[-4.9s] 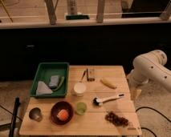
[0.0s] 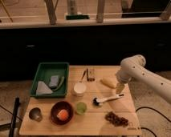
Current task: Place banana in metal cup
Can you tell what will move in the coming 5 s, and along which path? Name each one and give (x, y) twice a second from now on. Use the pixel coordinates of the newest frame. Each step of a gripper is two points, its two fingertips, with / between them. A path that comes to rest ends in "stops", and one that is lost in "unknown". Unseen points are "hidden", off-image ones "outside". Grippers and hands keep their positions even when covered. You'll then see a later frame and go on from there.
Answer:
robot's right gripper: (118, 93)/(116, 77) (117, 92)/(115, 77) (116, 92)/(114, 77) (115, 92)/(114, 78) (115, 92)/(114, 78) (115, 93)/(114, 79) (115, 93)/(114, 79) (115, 93)/(114, 79) (115, 93)/(114, 80) (113, 94)/(112, 80) (111, 93)/(109, 80)

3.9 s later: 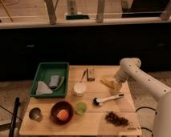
yellow banana: (108, 83) (108, 83) (108, 83) (108, 84) (106, 85) (103, 85) (100, 84) (96, 84) (93, 84) (90, 84) (86, 83)
robot's right gripper: (116, 93)/(114, 80) (113, 93)/(112, 80) (111, 93)/(110, 80) (109, 90)/(108, 82) (108, 86)/(108, 85) (108, 83)/(108, 82) (107, 79)/(107, 78) (105, 75)/(104, 75) (99, 75)/(98, 74) (94, 78)/(94, 77) (92, 79)/(91, 78)

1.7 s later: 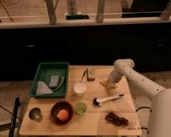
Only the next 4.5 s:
yellow banana: (108, 85) (105, 85) (102, 85) (98, 84) (95, 84) (92, 84) (88, 84) (85, 83) (82, 83) (79, 83)
robot's right gripper: (109, 89)/(108, 84) (108, 85)/(108, 84) (107, 82)/(107, 81) (106, 77)/(106, 76) (103, 75)/(102, 74) (98, 77)/(98, 76) (93, 78)/(92, 77) (88, 80)/(87, 79) (85, 82)/(84, 81) (80, 84)/(79, 83)

